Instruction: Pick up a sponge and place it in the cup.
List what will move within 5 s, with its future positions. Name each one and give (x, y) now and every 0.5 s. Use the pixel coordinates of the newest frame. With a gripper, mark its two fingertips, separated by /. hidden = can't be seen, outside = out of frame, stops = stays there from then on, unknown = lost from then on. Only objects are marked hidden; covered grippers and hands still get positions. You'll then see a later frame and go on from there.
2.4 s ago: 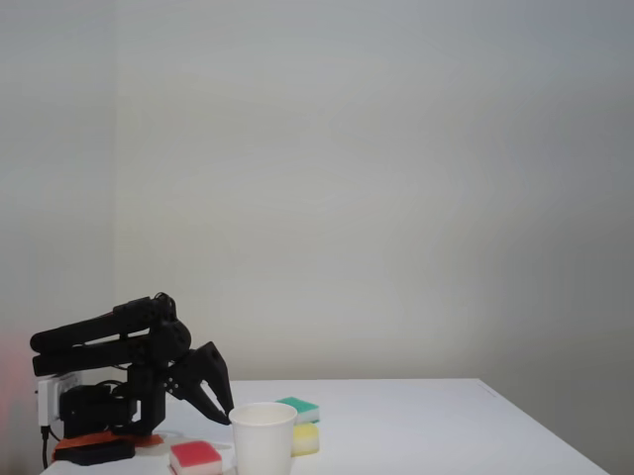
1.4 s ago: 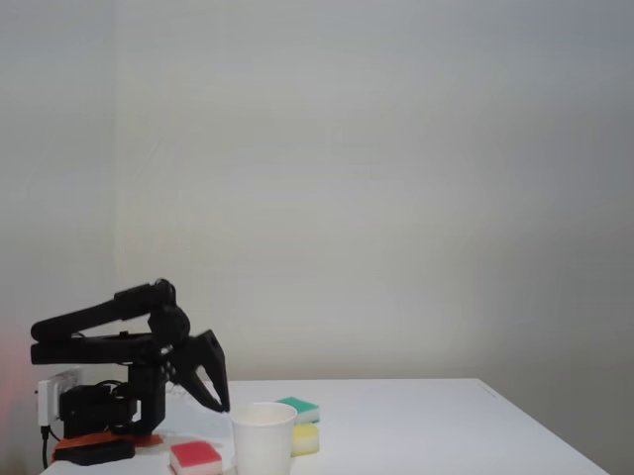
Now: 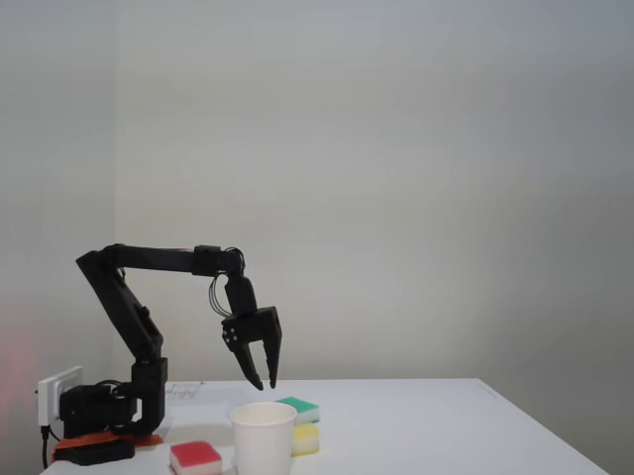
red and white sponge: hidden hidden hidden hidden hidden (281, 356) (284, 336) (276, 341) (267, 360) (265, 393) (263, 419)
black robot gripper: (262, 389)/(272, 388) (247, 405)/(283, 399) (244, 417)/(282, 414) (242, 424)/(277, 421) (254, 395)/(282, 395) (266, 367)/(286, 369) (270, 341)/(291, 345) (258, 342)/(282, 352) (247, 360)/(273, 371) (236, 384)/(270, 381) (230, 395)/(264, 380)

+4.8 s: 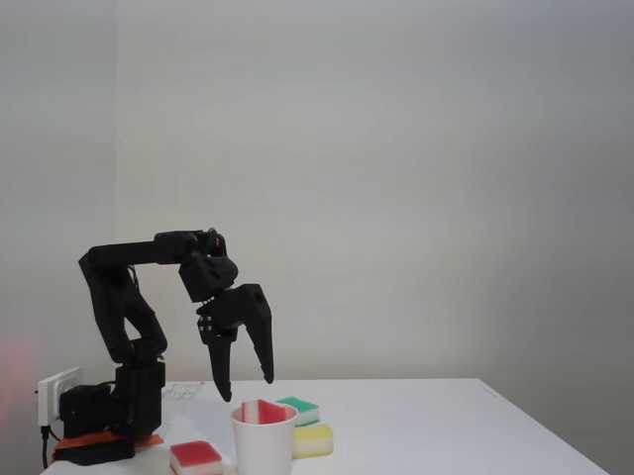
black robot gripper: (228, 401)/(269, 383) (232, 385)/(256, 377) (237, 370)/(243, 370) (233, 405)/(238, 402) (229, 426)/(235, 422) stops

